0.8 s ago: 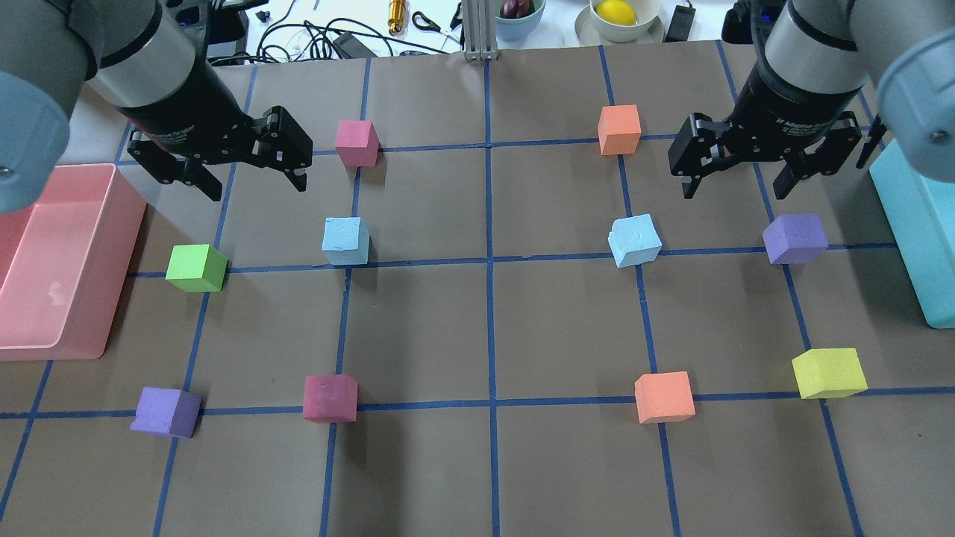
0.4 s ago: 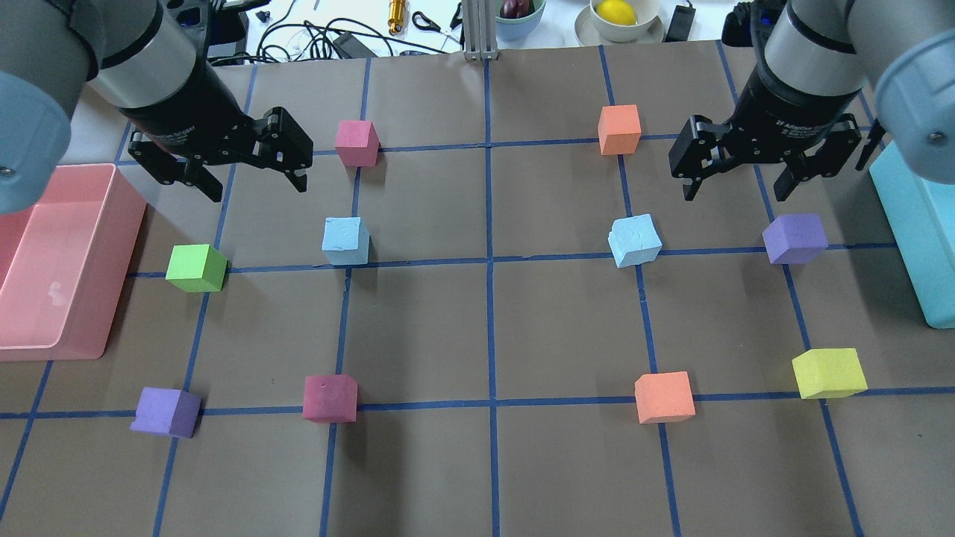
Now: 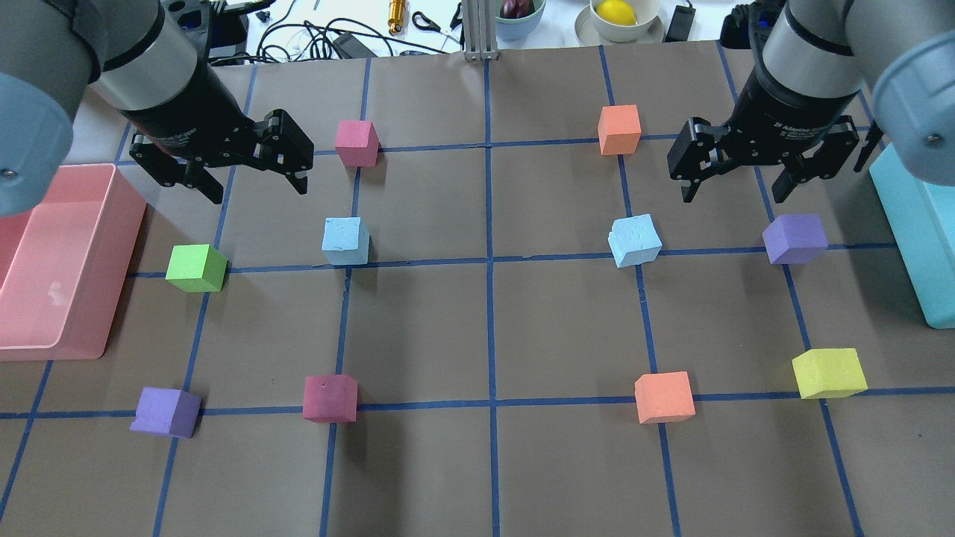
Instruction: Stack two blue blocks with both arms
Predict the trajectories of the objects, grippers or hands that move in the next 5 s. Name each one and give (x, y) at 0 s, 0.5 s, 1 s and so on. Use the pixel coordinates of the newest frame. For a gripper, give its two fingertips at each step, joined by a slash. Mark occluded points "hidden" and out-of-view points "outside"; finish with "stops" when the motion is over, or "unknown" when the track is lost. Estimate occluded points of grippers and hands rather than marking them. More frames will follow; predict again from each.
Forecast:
light blue block: (634, 240) (634, 240) (634, 240) (634, 240) (634, 240) (634, 240) (629, 238) (603, 243) (536, 278) (503, 308) (496, 323)
robot's left gripper: (226, 198)/(303, 189) (228, 200)/(304, 190) (230, 199)/(305, 190) (246, 187)/(317, 178) (285, 182)/(346, 174) (308, 187)/(363, 181) (317, 203)/(369, 198) (320, 226)/(372, 222) (322, 231)/(374, 226) (325, 237)/(375, 233) (326, 240)/(376, 236)
robot's right gripper: (688, 196)/(770, 196) (676, 201)/(755, 201) (651, 193)/(717, 190) (634, 212)/(688, 199) (620, 224)/(670, 213) (616, 237)/(665, 226) (621, 238)/(649, 232) (553, 253)/(585, 254) (492, 290)/(523, 293) (489, 312)/(520, 314) (482, 321)/(513, 323)

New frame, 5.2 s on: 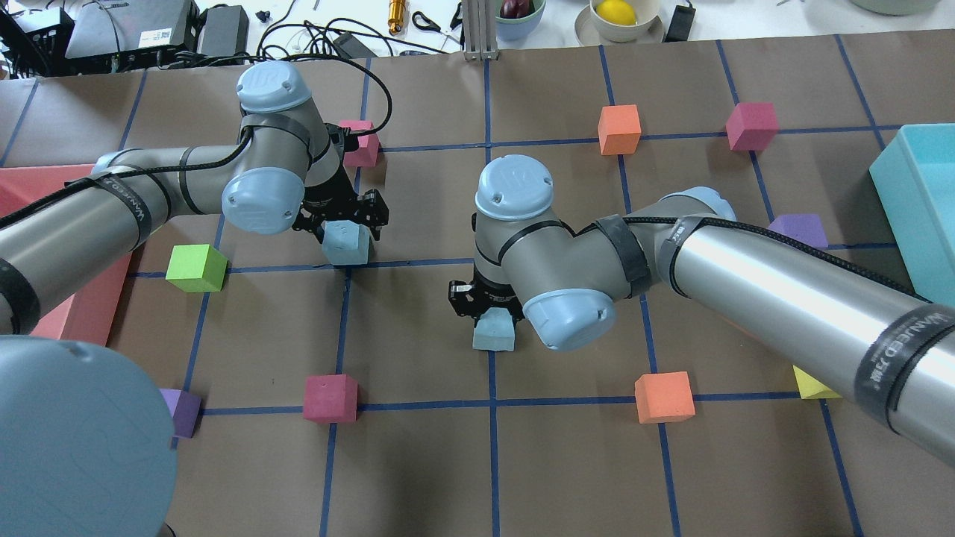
light blue block: (346, 240) (361, 232) (375, 224) (390, 217) (477, 254) (489, 290) (487, 303) stops
robot's left gripper: (324, 241)/(374, 238) (329, 243)/(359, 243) (336, 232)/(365, 232) (376, 218)/(407, 217) (462, 253)/(496, 251) (476, 290)/(510, 289) (470, 305)/(504, 304) (470, 312)/(503, 312) (463, 303)/(513, 301) (415, 227)/(479, 226) (279, 151)/(348, 149)
robot's right gripper: (479, 324)/(510, 326) (470, 320)/(515, 323) (470, 283)/(526, 289) (541, 217)/(605, 219) (620, 192)/(693, 195) (669, 181)/(748, 185) (675, 185)/(758, 189) (676, 188)/(759, 192) stops

